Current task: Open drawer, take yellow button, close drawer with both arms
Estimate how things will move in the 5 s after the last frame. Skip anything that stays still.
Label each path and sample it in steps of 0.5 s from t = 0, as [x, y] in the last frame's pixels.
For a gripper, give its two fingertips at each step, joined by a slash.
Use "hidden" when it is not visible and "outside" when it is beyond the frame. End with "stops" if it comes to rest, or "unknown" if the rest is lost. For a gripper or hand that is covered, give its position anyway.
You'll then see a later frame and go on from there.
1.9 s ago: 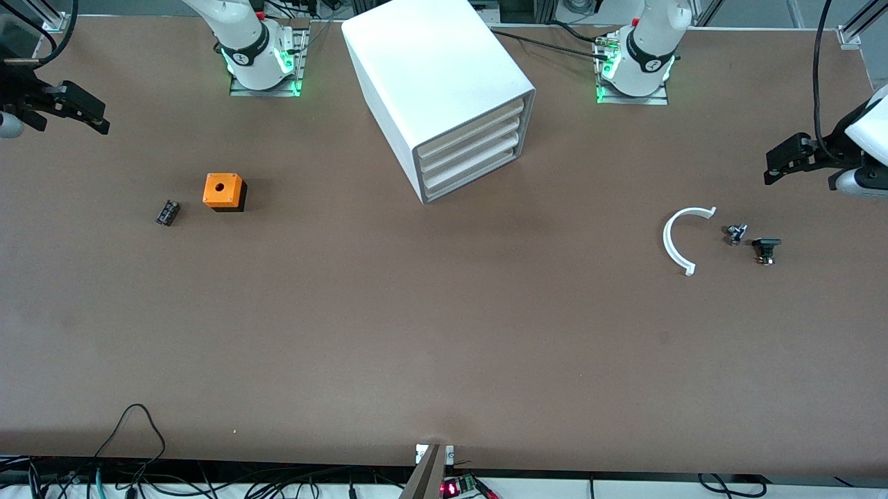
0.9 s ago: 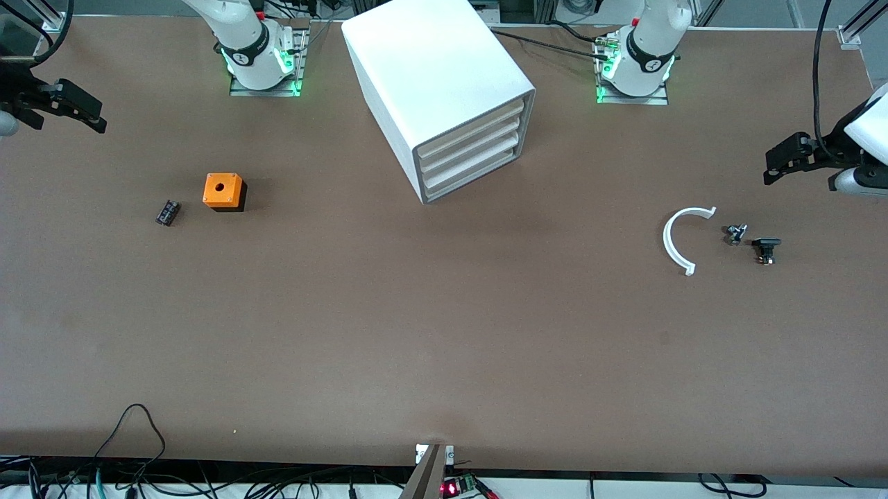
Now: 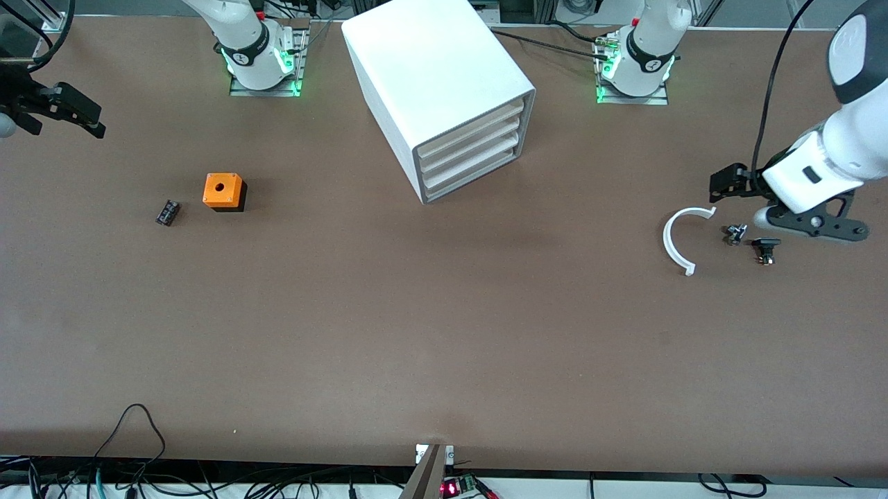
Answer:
white top drawer: [448, 82] [448, 82] [448, 82] [448, 82] [448, 82] [448, 82] [457, 96] [481, 135] [497, 161] stops
yellow button with black body: hidden hidden hidden hidden hidden hidden hidden [477, 153] [493, 179] stops
robot's left gripper: [715, 197]/[768, 207] [650, 198]/[689, 211] [560, 154]/[584, 171] [511, 119]/[530, 136] [495, 111]/[510, 125] [485, 112]/[496, 122] [487, 114]/[490, 118] [527, 165]/[530, 168] [543, 191]/[554, 199] [603, 230]/[628, 246] [690, 222]/[729, 240]
robot's right gripper: [42, 130]/[101, 134] [42, 130]/[101, 134] [45, 132]/[104, 135] [41, 129]/[100, 133] [20, 115]/[77, 120] outside/[28, 141] outside/[15, 136] outside/[49, 148] [17, 153]/[72, 153] [51, 185]/[107, 180] [99, 191]/[155, 180]

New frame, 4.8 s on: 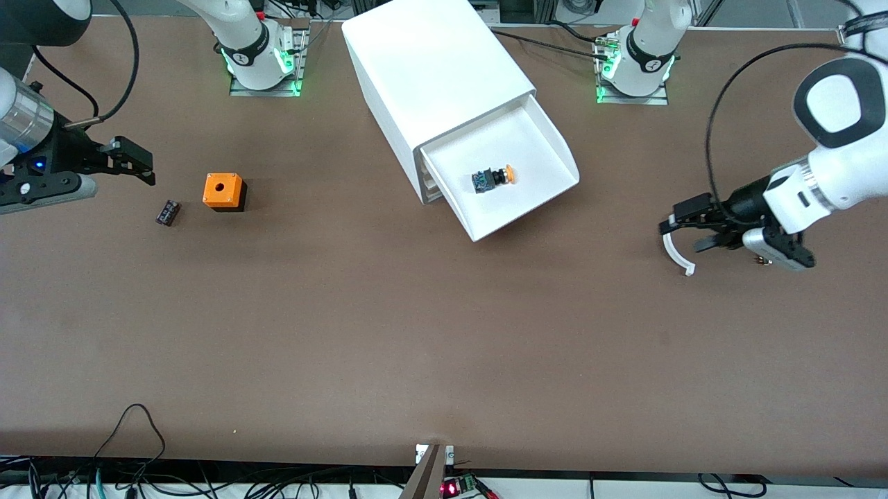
robot's left gripper: [658, 231]/[689, 248] [737, 206]/[789, 215] [743, 195]/[798, 196] stops
robot's right gripper: [93, 191]/[149, 181] [158, 193]/[211, 176] [211, 198]/[257, 171] [318, 206]/[348, 166] [409, 207]/[421, 163] [446, 191]/[443, 148] [469, 190]/[464, 149] [480, 195]/[474, 155] [483, 202]/[476, 163] [485, 203]/[478, 167] [484, 197]/[480, 176]

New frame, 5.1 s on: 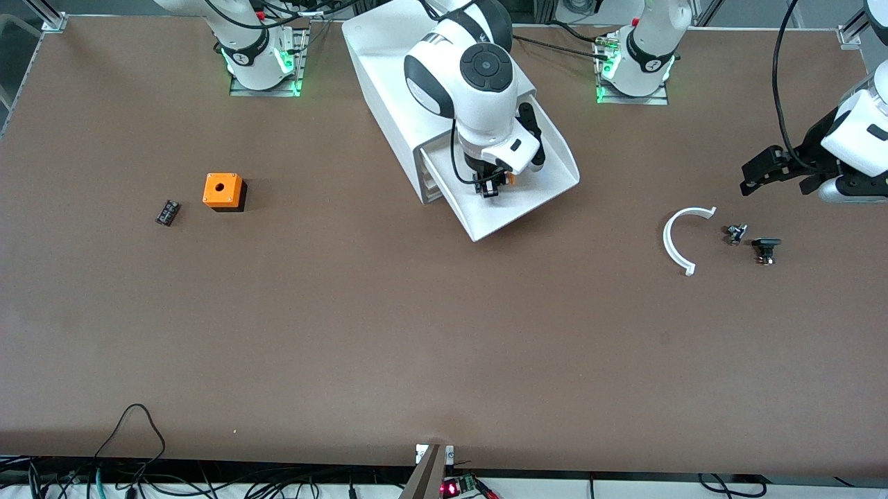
white top drawer: [497, 161] [497, 161] [497, 161] [497, 161] [497, 161] [497, 161] [480, 134] [455, 93] [448, 82] stops
yellow button with black body: [494, 179] [498, 179] [482, 187] [366, 254] [245, 282] [184, 277] [188, 269] [195, 264] [203, 262] stops
robot's left gripper: [745, 191]/[800, 190] [745, 191]/[799, 190] [744, 192]/[799, 191] [681, 228]/[731, 225] [596, 258]/[638, 250] [543, 251]/[581, 238] [497, 210]/[536, 202] [475, 163]/[514, 162] [473, 154]/[511, 154] [539, 226]/[577, 215] [640, 225]/[687, 218]
robot's right gripper: [484, 195]/[481, 178] [490, 194]/[487, 177] [467, 202]/[472, 184] [349, 259]/[368, 247] [231, 278]/[253, 274] [165, 265]/[184, 265] [183, 259]/[200, 257] [181, 255]/[198, 253] [188, 256]/[213, 252] [173, 258]/[213, 255] [164, 251]/[208, 252]

